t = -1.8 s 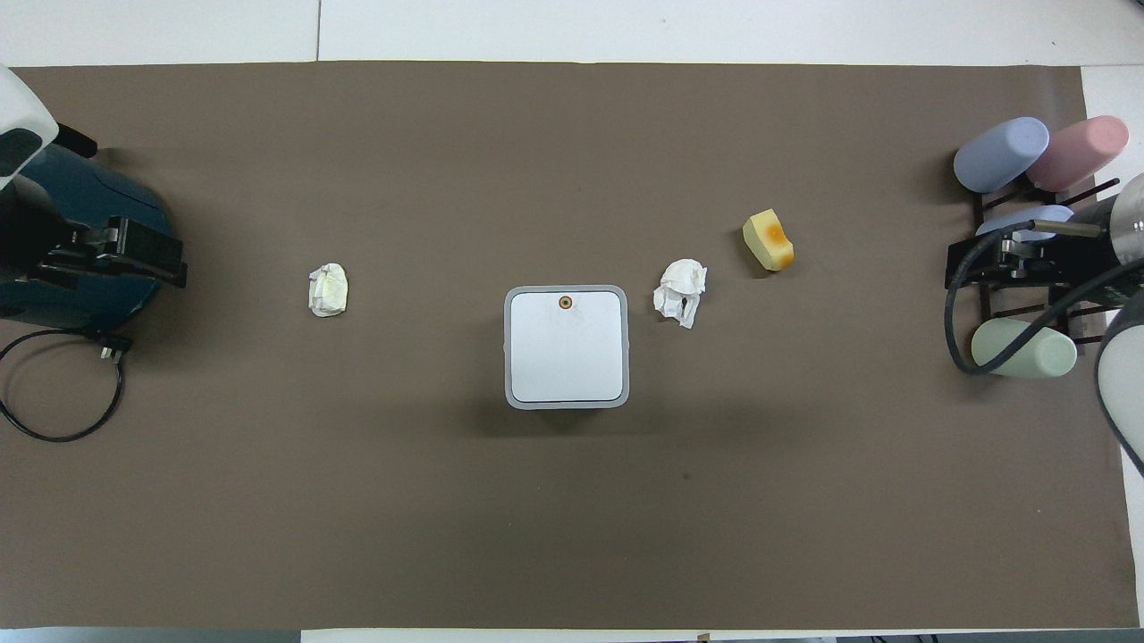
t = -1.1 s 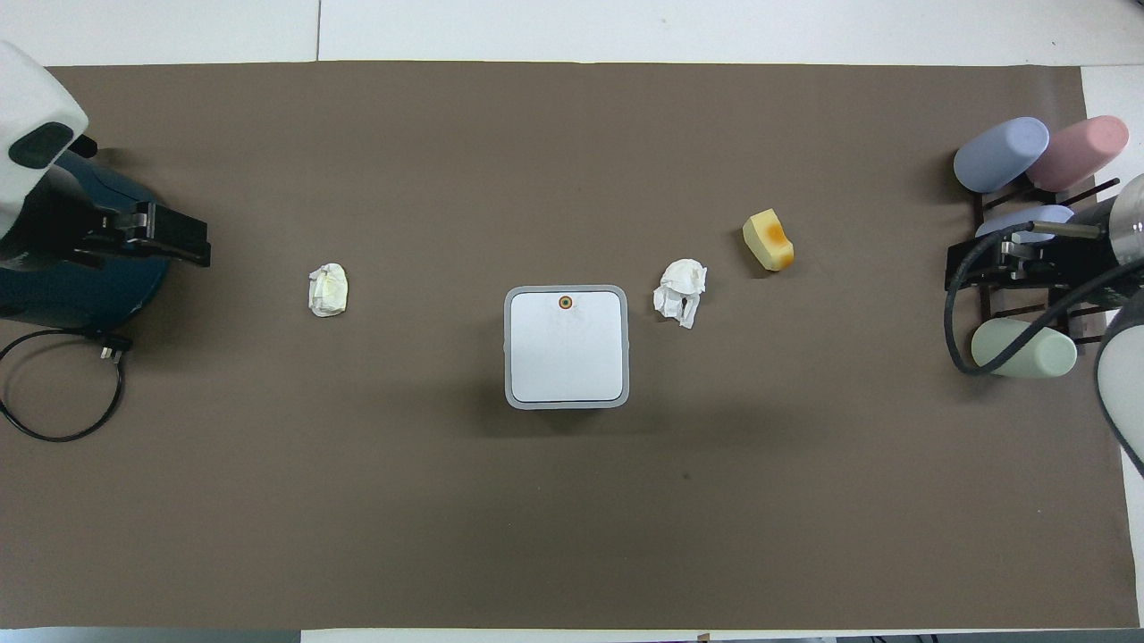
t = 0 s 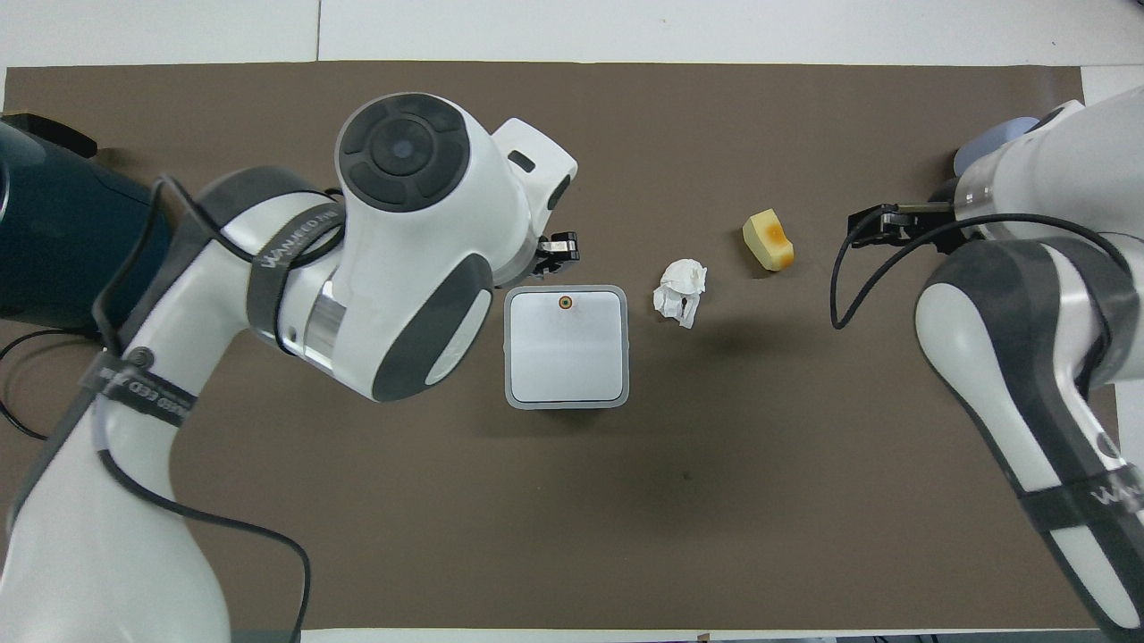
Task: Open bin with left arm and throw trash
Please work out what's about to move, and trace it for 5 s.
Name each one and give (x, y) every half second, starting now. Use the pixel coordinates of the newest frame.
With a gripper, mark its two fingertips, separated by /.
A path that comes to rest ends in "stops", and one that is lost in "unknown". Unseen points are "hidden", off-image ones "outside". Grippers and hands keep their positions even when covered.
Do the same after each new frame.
white bin lid: (567, 347) (567, 347) (567, 347) (567, 347) (567, 347) (567, 368) (567, 391) stops
yellow sponge-like chunk: (769, 239) (769, 239) (753, 241) (774, 234) (781, 238) (700, 268) (597, 312) (576, 326) (583, 318) hidden (586, 314)
cream paper wad: hidden hidden hidden (327, 289) hidden hidden (327, 289) (327, 289) (328, 288) (340, 272) (413, 247)
robot's left gripper: (538, 265)/(508, 269) (556, 293)/(555, 293) (564, 308)/(563, 308) (565, 309)/(564, 309) (562, 308)/(561, 308) (469, 300)/(467, 300) (331, 283)/(306, 278) (329, 287)/(286, 276) (326, 285)/(313, 281) (313, 270)/(311, 269) (404, 238)/(402, 238)
robot's right gripper: (932, 242)/(853, 239) (849, 242)/(784, 248) (787, 242)/(735, 253) (771, 239)/(763, 241) (806, 246)/(799, 247) (711, 272)/(703, 271) (577, 325)/(570, 323) (585, 351)/(553, 342) (608, 349)/(534, 327) (632, 324)/(558, 306) (741, 264)/(675, 250)

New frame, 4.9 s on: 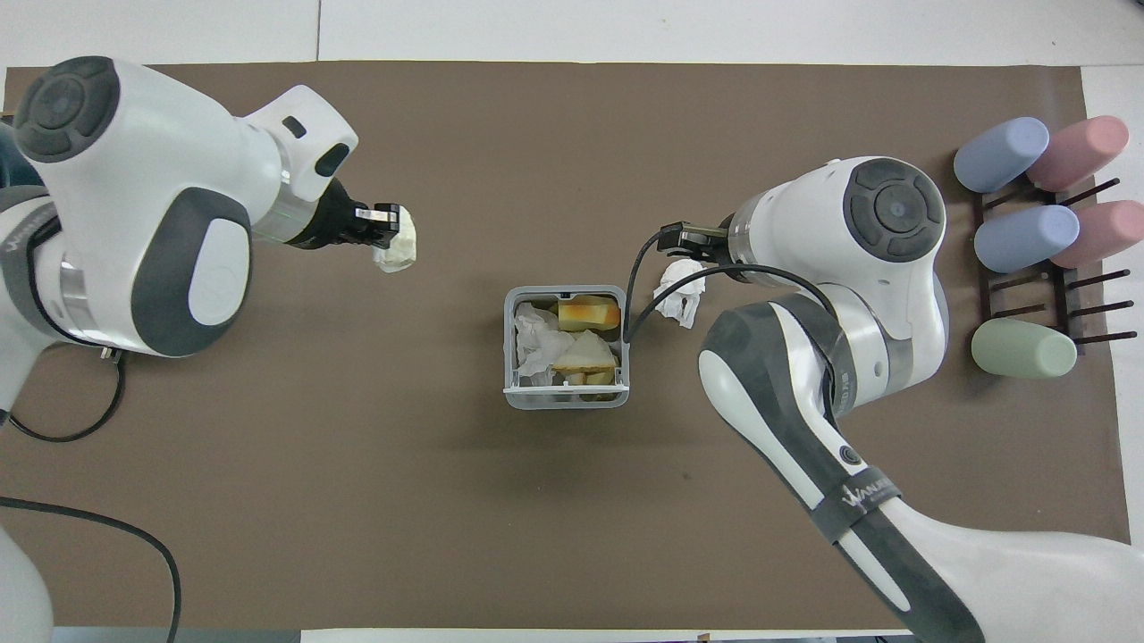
cream paper wad: (395, 238) (537, 315) (567, 347) (564, 354) stops
crumpled white tissue: (679, 291) (679, 291) (691, 289) (713, 293) (686, 304) (606, 328) (589, 345) stops
robot's left gripper: (379, 231)/(377, 231) (525, 307)/(523, 307) (555, 341)/(554, 341) (571, 344)/(534, 339) (522, 276)/(446, 278) (210, 232)/(124, 237) (162, 318)/(69, 313) (141, 297)/(41, 292) (149, 295)/(50, 291) stops
robot's right gripper: (740, 264)/(672, 250) (718, 284)/(660, 272) (691, 293)/(679, 290) (713, 296)/(711, 295) (697, 293)/(695, 293) (576, 322)/(574, 321) (592, 342)/(588, 341) (608, 353)/(550, 339) (687, 295)/(613, 278) (823, 253)/(746, 237) (928, 260)/(846, 249)

